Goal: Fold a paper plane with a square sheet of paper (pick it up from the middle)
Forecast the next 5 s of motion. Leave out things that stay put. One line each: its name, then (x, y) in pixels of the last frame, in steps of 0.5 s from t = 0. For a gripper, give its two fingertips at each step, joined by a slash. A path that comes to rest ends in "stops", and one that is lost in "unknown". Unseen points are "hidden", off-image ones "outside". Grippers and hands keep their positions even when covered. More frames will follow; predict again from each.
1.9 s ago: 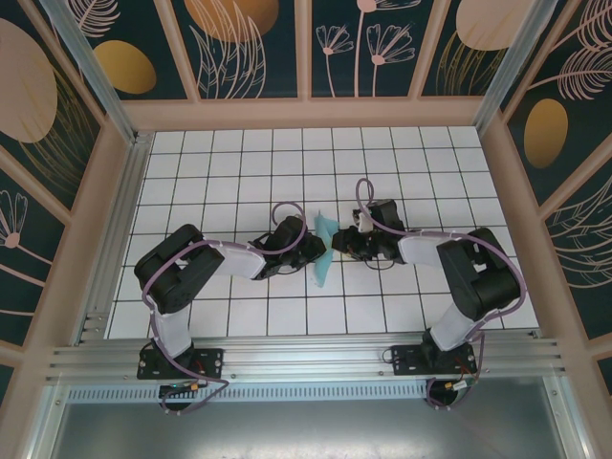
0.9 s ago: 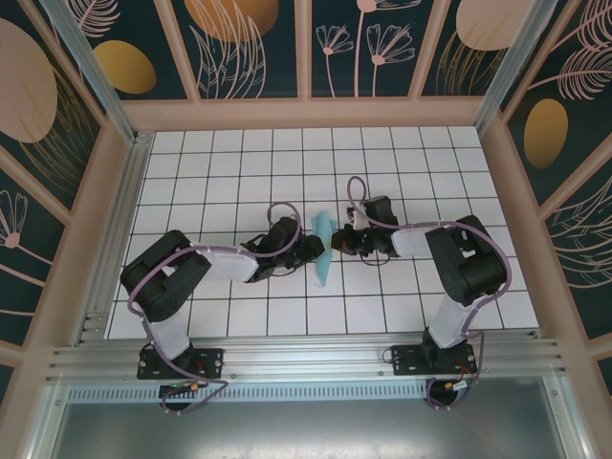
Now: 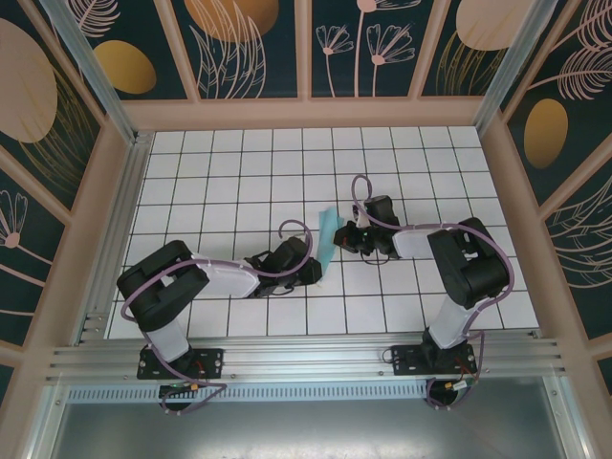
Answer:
robot's left gripper: (315, 271)/(319, 271) (317, 273)/(322, 272) (319, 274)/(320, 274) (319, 273)/(322, 273) (316, 252)/(327, 252) (310, 251)/(318, 249) (317, 244)/(322, 243) (319, 244)/(323, 244) stops
robot's right gripper: (333, 240)/(334, 241) (334, 238)/(335, 239) (335, 237)/(336, 237) (335, 235)/(336, 235) (335, 235)/(336, 235) (333, 230)/(333, 230) (332, 230)/(333, 230) (332, 229)/(332, 230) (330, 229)/(331, 230) (329, 224)/(334, 226) (331, 226)/(339, 229)

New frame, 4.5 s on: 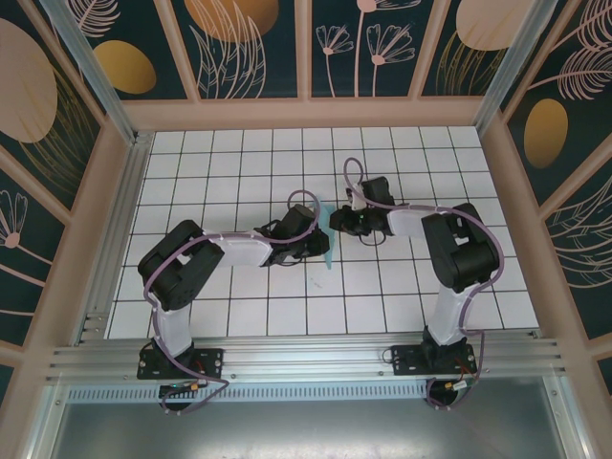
robot's right gripper: (329, 224)/(334, 226) (331, 226)/(339, 229) (338, 231)/(340, 232) (334, 237)/(336, 238) (333, 237)/(335, 238) (333, 238)/(335, 238) (334, 238)/(334, 238) (334, 238)/(334, 238) (334, 237)/(335, 238) (339, 231)/(343, 232) (333, 227)/(338, 229)

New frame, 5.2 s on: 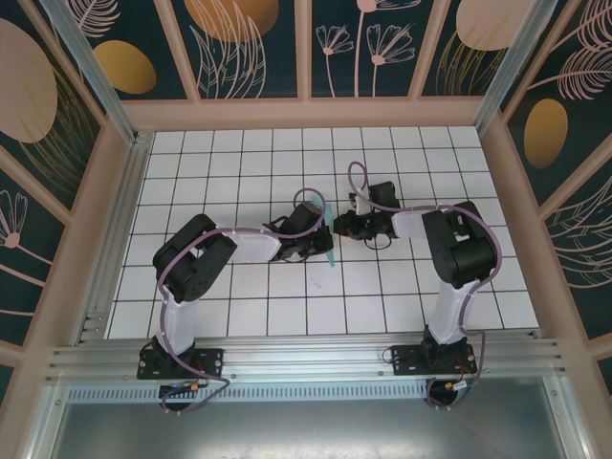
robot's left gripper: (329, 244)/(330, 244) (330, 244)/(330, 244) (313, 236)/(322, 233) (304, 241)/(312, 238) (310, 235)/(315, 233) (310, 239)/(313, 238) (310, 239)/(314, 237) (309, 238)/(315, 235) (310, 235)/(316, 233) (311, 239)/(316, 237) (312, 239)/(314, 238)

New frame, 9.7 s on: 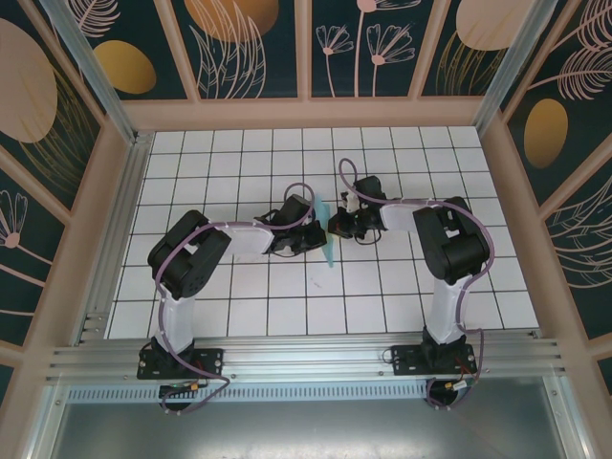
robot's left gripper: (323, 242)/(324, 241) (331, 249)/(333, 249) (336, 254)/(338, 253) (335, 259)/(339, 258) (316, 238)/(318, 237) (319, 232)/(320, 231) stops
robot's right gripper: (328, 232)/(329, 232) (328, 232)/(328, 232) (328, 232)/(328, 232) (328, 232)/(328, 232) (328, 232)/(328, 232) (328, 231)/(328, 232) (334, 245)/(336, 246) (327, 252)/(330, 253) stops

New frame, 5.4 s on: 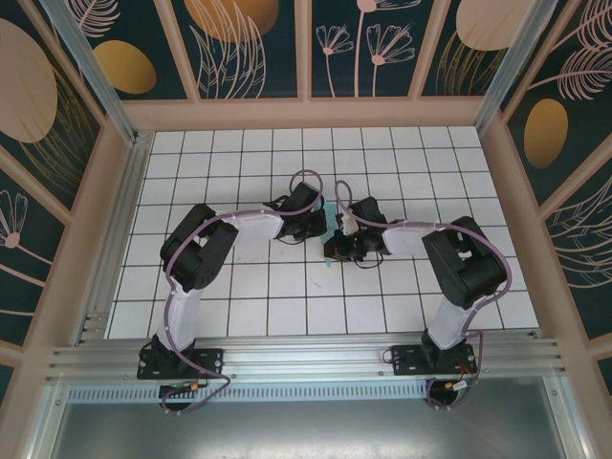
robot's left gripper: (321, 229)/(321, 229) (321, 229)/(321, 229) (321, 229)/(321, 229) (322, 229)/(322, 229) (319, 225)/(321, 225) (315, 207)/(321, 206) (323, 215)/(327, 215) (318, 217)/(323, 216) (315, 205)/(319, 204) (287, 182)/(292, 181) (317, 204)/(321, 203)
robot's right gripper: (323, 255)/(324, 255) (327, 259)/(327, 260) (342, 249)/(342, 250) (328, 249)/(329, 249) stops

